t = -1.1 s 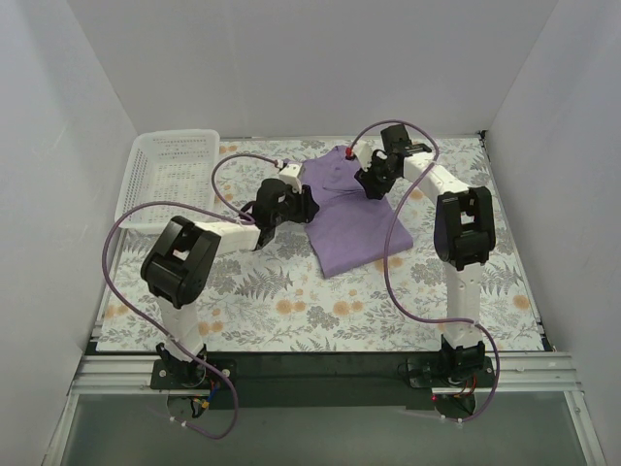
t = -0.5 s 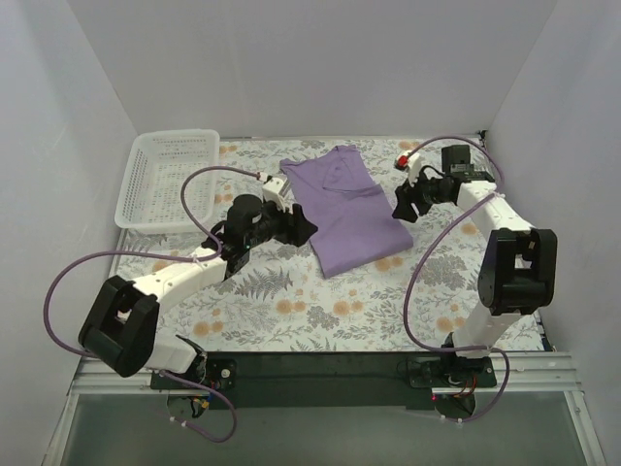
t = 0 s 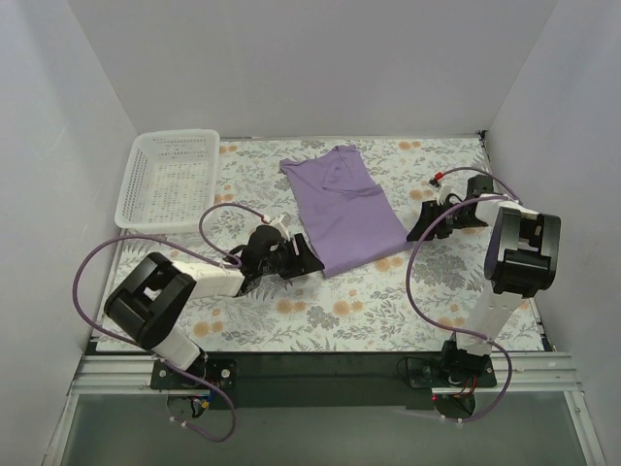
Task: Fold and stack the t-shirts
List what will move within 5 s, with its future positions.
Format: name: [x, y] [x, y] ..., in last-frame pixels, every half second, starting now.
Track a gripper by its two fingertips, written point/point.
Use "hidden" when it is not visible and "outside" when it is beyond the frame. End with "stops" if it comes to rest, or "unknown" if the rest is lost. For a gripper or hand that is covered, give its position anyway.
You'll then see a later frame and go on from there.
purple t-shirt: [347, 211] [347, 211] [347, 211] [351, 220] [355, 230] [359, 237] [363, 242] stops
robot's left gripper: [311, 269]/[324, 266] [322, 262]/[330, 259] [327, 263]/[330, 262] [327, 277]/[328, 276] [328, 292]/[329, 291] [323, 301]/[326, 300] [321, 306]/[324, 305] [320, 302]/[326, 300] [332, 292]/[341, 306] [333, 308]/[335, 328] [341, 302]/[342, 306]
robot's right gripper: [407, 238]/[417, 236] [406, 240]/[410, 239] [408, 239]/[408, 239] [417, 247]/[417, 247] [420, 272]/[420, 272] [425, 280]/[425, 280] [427, 290]/[427, 290] [428, 299]/[430, 297] [434, 291]/[439, 262] [421, 310]/[415, 280] [411, 286]/[411, 286]

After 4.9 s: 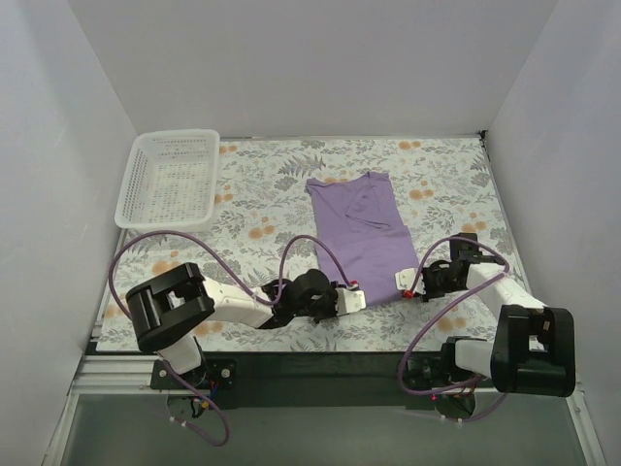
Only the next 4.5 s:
purple t-shirt: [365, 243] [364, 239] [363, 223] [359, 205] [357, 205] [357, 205] [399, 212] [417, 214] [432, 216] [448, 217]
robot's left gripper: [342, 301]/[343, 308] [340, 298]/[340, 301] [329, 199]/[331, 200] [317, 186]/[318, 188] [282, 170]/[307, 173] [271, 247]/[290, 249] [263, 257]/[281, 261] [261, 259]/[280, 263] [235, 240]/[265, 237] [194, 232]/[226, 220]
robot's right gripper: [412, 288]/[411, 286] [415, 290]/[415, 290] [403, 190]/[403, 190] [382, 173]/[382, 173] [383, 176]/[404, 168] [391, 210]/[398, 210] [441, 217]/[441, 217] [489, 225]/[501, 225] [475, 239]/[508, 228] [484, 216]/[522, 219]

